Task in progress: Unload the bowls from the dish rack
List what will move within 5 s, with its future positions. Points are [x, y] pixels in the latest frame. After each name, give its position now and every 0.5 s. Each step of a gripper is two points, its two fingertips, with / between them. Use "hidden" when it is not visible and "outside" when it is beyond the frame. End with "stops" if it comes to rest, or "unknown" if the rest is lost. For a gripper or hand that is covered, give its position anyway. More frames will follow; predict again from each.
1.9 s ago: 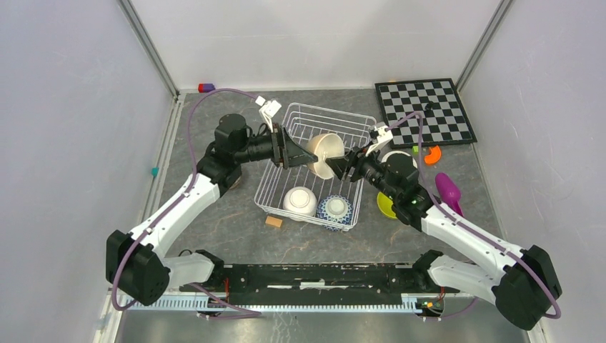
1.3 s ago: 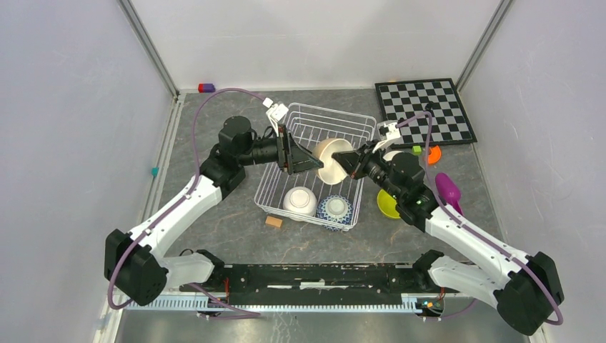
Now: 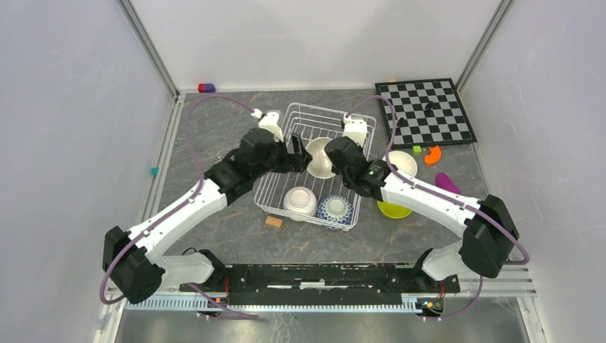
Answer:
beige bowl: [322, 158] [319, 160] [312, 165] [301, 168] [260, 148] [249, 124] [255, 126] [261, 131] stops
robot's left gripper: [287, 155]/[310, 156] [296, 159]/[309, 160] [301, 162]/[301, 162] [287, 168]/[287, 168] [243, 155]/[243, 155] [233, 130]/[233, 130] [243, 130]/[243, 130] [250, 140]/[251, 139] [244, 137]/[259, 126] [234, 139]/[254, 124] [243, 181]/[265, 174]
robot's right gripper: [340, 156]/[342, 156] [335, 158]/[337, 158] [329, 160]/[337, 159] [324, 157]/[347, 150] [339, 167]/[362, 159] [348, 173]/[371, 164] [357, 178]/[380, 169] [357, 182]/[380, 172] [356, 185]/[378, 175] [340, 191]/[361, 177] [331, 208]/[348, 191]

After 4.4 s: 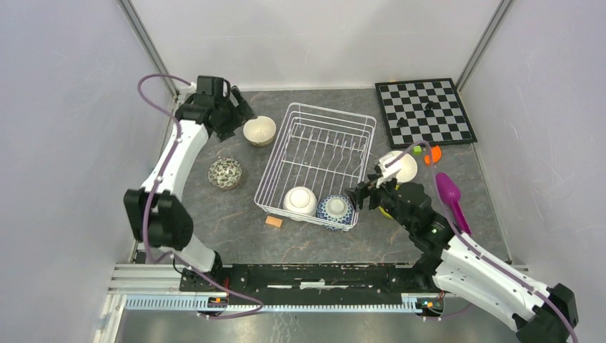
white bowl: [299, 203] [299, 203] [299, 203] [299, 203] [298, 201] [296, 194] [295, 191] [297, 191] [305, 192] stops
robot's left gripper: [236, 133]/[255, 117] [241, 176]/[263, 168] [254, 192]/[273, 189] [258, 191]/[275, 189] [271, 198]/[285, 198] [278, 192]/[292, 192] [278, 182]/[291, 182] [277, 178]/[290, 178] [278, 180]/[292, 180] [289, 180]/[303, 180] [288, 181]/[308, 182]
robot's right gripper: [345, 189]/[366, 176] [331, 206]/[349, 188] [326, 204]/[343, 187] [317, 200]/[332, 183] [303, 199]/[315, 184] [300, 185]/[312, 174] [302, 177]/[314, 167] [303, 184]/[311, 176] [311, 180]/[313, 178] [315, 184]/[320, 180] [316, 185]/[321, 181]

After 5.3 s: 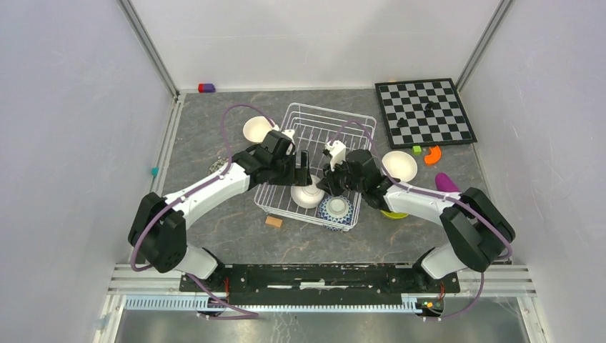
white bowl: [307, 191] [309, 190] [311, 189] [313, 189] [317, 188] [321, 187] [324, 185] [323, 184] [317, 184] [296, 184] [253, 174]
robot's left gripper: [289, 181]/[311, 182] [294, 181]/[316, 181] [293, 186]/[315, 185] [301, 186]/[316, 184] [310, 182]/[322, 180] [315, 181]/[324, 179] [320, 178]/[326, 176] [323, 174]/[327, 172] [330, 178]/[330, 178] [310, 172]/[310, 172] [269, 161]/[269, 161]
robot's right gripper: [319, 185]/[320, 183] [322, 184]/[323, 184] [323, 184]/[324, 183] [326, 184]/[327, 183] [329, 187]/[333, 184] [331, 189]/[337, 185] [330, 188]/[340, 180] [330, 187]/[340, 179] [327, 194]/[337, 186] [333, 188]/[343, 180] [340, 184]/[352, 177]

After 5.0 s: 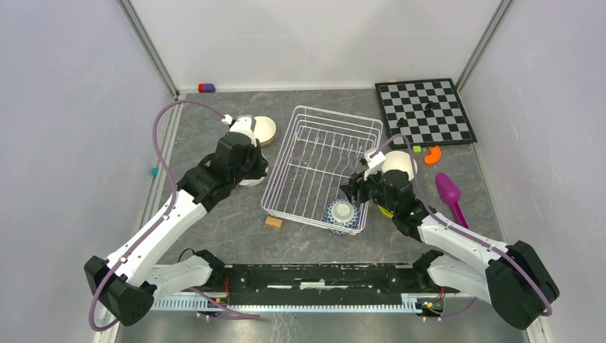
white bowl: [249, 173] [208, 188] [195, 203] [193, 209] [195, 211] [196, 212] [196, 212] [196, 212] [196, 212] hidden hidden
blue patterned bowl with red interior: [342, 216] [342, 216] [342, 216] [342, 216] [342, 216] [342, 216] [340, 215] [338, 207] [341, 194] stops
robot's left gripper: [266, 162]/[266, 162] [220, 172]/[220, 172] [199, 185]/[199, 185] [190, 199]/[192, 196] [190, 200]/[196, 191] [207, 179]/[224, 163] [257, 176]/[276, 172] [268, 178]/[286, 176] [293, 184]/[311, 187] [311, 182]/[330, 185] [319, 184]/[338, 187]
robot's right gripper: [341, 185]/[353, 177] [343, 184]/[356, 176] [350, 190]/[362, 182] [350, 189]/[362, 180] [347, 194]/[358, 184] [345, 194]/[354, 187] [346, 206]/[349, 203] [333, 193]/[333, 193] [331, 174]/[331, 174] [351, 179]/[363, 174] [349, 178]/[362, 171]

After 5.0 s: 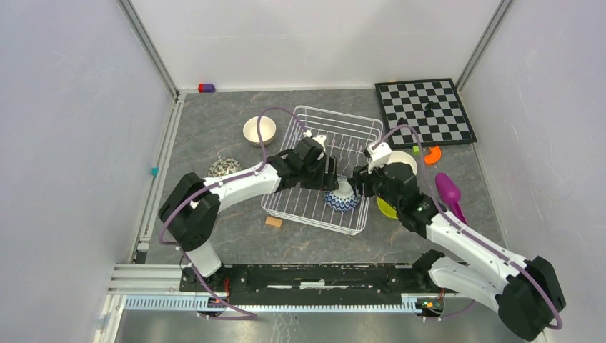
blue patterned bowl with red interior: [342, 195] [339, 194] [337, 192] [332, 188] [329, 185] [329, 184] [324, 184] [317, 190] [316, 193] [311, 191] [307, 188]
robot's left gripper: [320, 185]/[338, 187] [330, 183]/[336, 183] [325, 182]/[326, 182] [318, 181]/[318, 181] [313, 181]/[313, 181] [307, 188]/[309, 188] [297, 177]/[302, 177] [285, 171]/[303, 171] [290, 168]/[309, 167] [292, 165]/[306, 166] [292, 174]/[305, 176]
robot's right gripper: [348, 178]/[363, 170] [348, 180]/[366, 171] [338, 185]/[359, 174] [331, 181]/[353, 175] [324, 186]/[338, 184] [321, 189]/[324, 189] [318, 189]/[318, 188] [316, 204]/[317, 203] [319, 213]/[319, 212] [313, 209]/[313, 208] [312, 204]/[312, 204]

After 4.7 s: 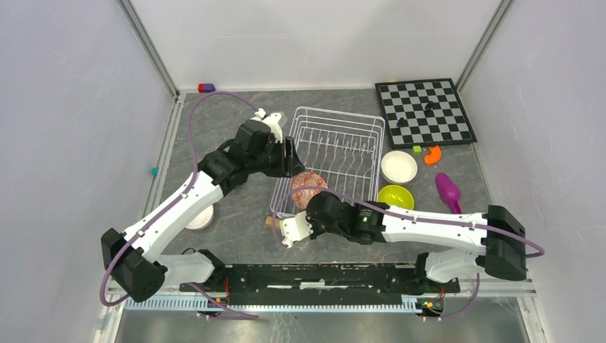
blue patterned bowl with red interior: [309, 190] [307, 187] [309, 183] [295, 176] [259, 162] [233, 160] [224, 168] stops
robot's left gripper: [291, 167]/[304, 169] [298, 178]/[300, 178] [296, 175]/[296, 175] [282, 170]/[282, 170] [241, 163]/[241, 163] [220, 167]/[220, 167] [210, 176]/[210, 176] [205, 178]/[214, 166] [205, 167]/[218, 152] [233, 155]/[247, 144] [240, 154]/[254, 145]
robot's right gripper: [315, 207]/[315, 206] [314, 205]/[314, 203] [323, 205]/[327, 176] [336, 191]/[357, 168] [344, 195]/[368, 176] [348, 200]/[373, 182] [347, 200]/[373, 182] [343, 202]/[367, 183] [347, 189]/[373, 173] [358, 181]/[382, 177] [371, 182]/[376, 182]

